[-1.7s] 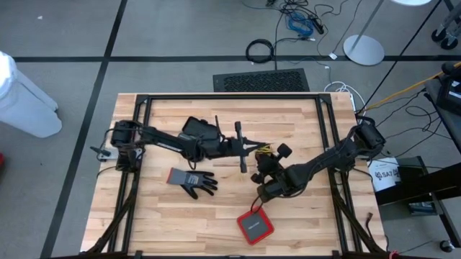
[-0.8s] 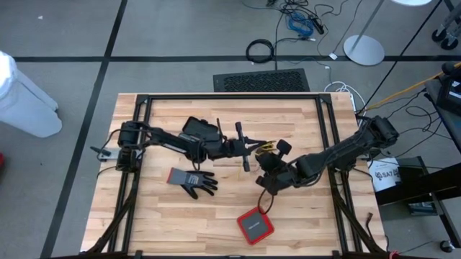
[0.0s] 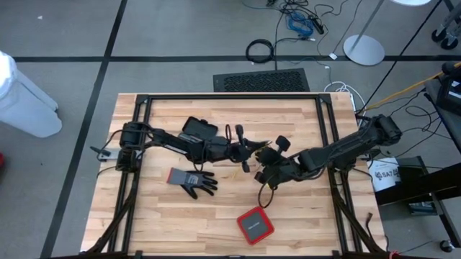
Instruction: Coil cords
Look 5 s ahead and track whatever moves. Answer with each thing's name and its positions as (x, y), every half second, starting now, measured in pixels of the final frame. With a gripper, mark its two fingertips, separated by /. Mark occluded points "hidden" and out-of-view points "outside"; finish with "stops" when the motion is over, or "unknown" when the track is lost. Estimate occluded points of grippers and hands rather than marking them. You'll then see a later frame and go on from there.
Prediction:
black spool of yellow wire: (261, 147) (261, 154) (259, 152) (258, 148) (255, 144) (253, 141) (252, 142) (252, 144) (252, 145) stops
robot's left gripper: (264, 147)/(264, 147) (261, 156)/(261, 156) (260, 152)/(260, 152) (258, 147)/(258, 147) (257, 140)/(257, 140) (255, 138)/(255, 138) (255, 140)/(255, 140) (255, 141)/(255, 141) (255, 143)/(255, 143) (255, 145)/(255, 145) (253, 146)/(253, 146)
robot's right gripper: (257, 152)/(257, 152) (272, 154)/(272, 154) (262, 173)/(262, 173) (249, 174)/(251, 169) (250, 173)/(251, 168) (249, 173)/(250, 169) (248, 174)/(250, 170) (249, 179)/(249, 179) (250, 179)/(250, 179) (252, 168)/(252, 168) (254, 160)/(254, 160)

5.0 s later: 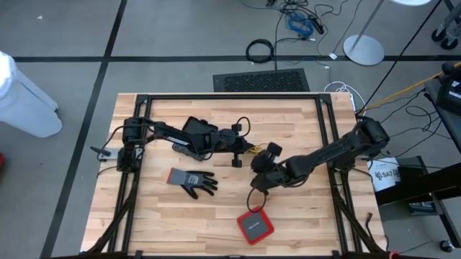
robot's right gripper: (253, 161)/(253, 161) (260, 165)/(260, 165) (255, 183)/(256, 179) (257, 180)/(257, 179) (250, 177)/(250, 177) (256, 163)/(256, 162) (278, 160)/(278, 160) (291, 157)/(291, 157) (302, 157)/(302, 157) (303, 158)/(303, 158) (293, 158)/(293, 158)

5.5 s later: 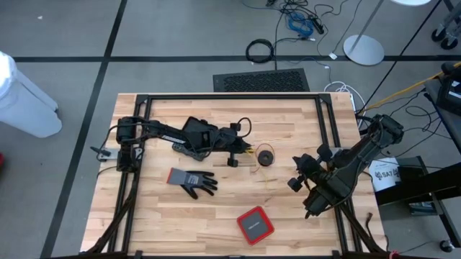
black spool of yellow wire: (247, 150) (247, 151) (248, 153) (248, 153) (248, 153) (248, 153) (248, 153) (251, 151) (257, 148) (262, 143) (262, 134)
robot's left gripper: (250, 146)/(250, 146) (250, 149)/(250, 149) (250, 149)/(250, 149) (250, 149)/(250, 149) (250, 149)/(250, 149) (250, 150)/(250, 150) (250, 150)/(250, 150) (250, 149)/(250, 149) (252, 148)/(252, 148) (262, 141)/(262, 141) (262, 128)/(262, 128)
robot's right gripper: (294, 157)/(294, 157) (272, 170)/(274, 167) (258, 170)/(262, 165) (256, 164)/(259, 159) (252, 164)/(255, 159) (253, 161)/(253, 161) (262, 154)/(262, 154) (267, 151)/(267, 151) (270, 152)/(270, 152) (272, 148)/(272, 148) (264, 140)/(264, 140)

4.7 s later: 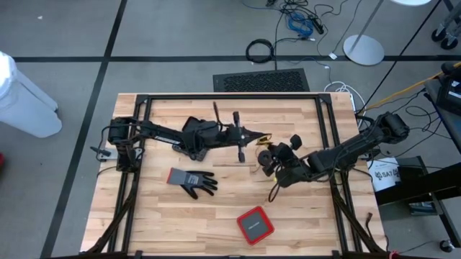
black spool of yellow wire: (264, 140) (261, 131) (263, 131) (264, 131) (263, 131) (262, 133) (261, 138) (260, 143) (259, 150) (258, 158) (252, 161)
robot's left gripper: (263, 135)/(263, 135) (260, 125)/(260, 125) (264, 126)/(264, 126) (264, 126)/(264, 126) (263, 124)/(263, 124) (263, 126)/(263, 126) (261, 127)/(261, 127) (263, 137)/(263, 137) (263, 150)/(263, 150) (261, 157)/(261, 157) (255, 158)/(255, 158)
robot's right gripper: (267, 145)/(268, 145) (262, 139)/(262, 138) (257, 138)/(257, 138) (257, 139)/(257, 139) (257, 139)/(257, 138) (255, 139)/(255, 139) (254, 141)/(254, 141) (261, 146)/(261, 146) (266, 154)/(266, 154) (267, 161)/(267, 160) (267, 163)/(268, 162)

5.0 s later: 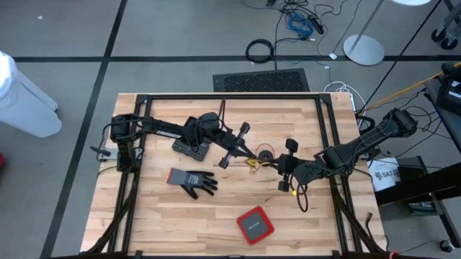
black spool of yellow wire: (252, 161) (254, 155) (258, 151) (262, 147) (266, 142) (265, 134) (249, 122) (239, 124) (236, 123) stops
robot's left gripper: (255, 158)/(255, 158) (256, 151)/(256, 151) (262, 139)/(262, 139) (263, 140)/(263, 140) (269, 139)/(269, 140) (268, 127)/(268, 127) (253, 116)/(253, 116) (246, 117)/(246, 118) (243, 126)/(241, 131) (246, 127)/(241, 140) (245, 117)/(245, 132)
robot's right gripper: (267, 163)/(268, 162) (266, 164)/(266, 163) (261, 152)/(261, 152) (262, 148)/(262, 148) (257, 147)/(257, 147) (248, 155)/(248, 155) (238, 168)/(239, 167) (241, 184)/(241, 183) (247, 189)/(248, 188) (250, 193)/(250, 192) (261, 180)/(261, 179)

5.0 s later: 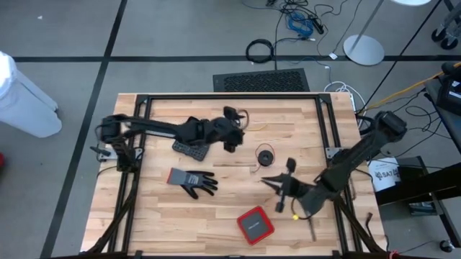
robot's left gripper: (245, 117)/(245, 132) (217, 107)/(222, 126) (189, 121)/(194, 138) (181, 129)/(186, 145) (180, 130)/(185, 146) (178, 126)/(185, 141) stops
robot's right gripper: (261, 180)/(261, 179) (295, 156)/(295, 155) (316, 145)/(316, 144) (315, 147)/(315, 146) (302, 152)/(302, 151) (303, 127)/(304, 126) (291, 136)/(291, 135) stops

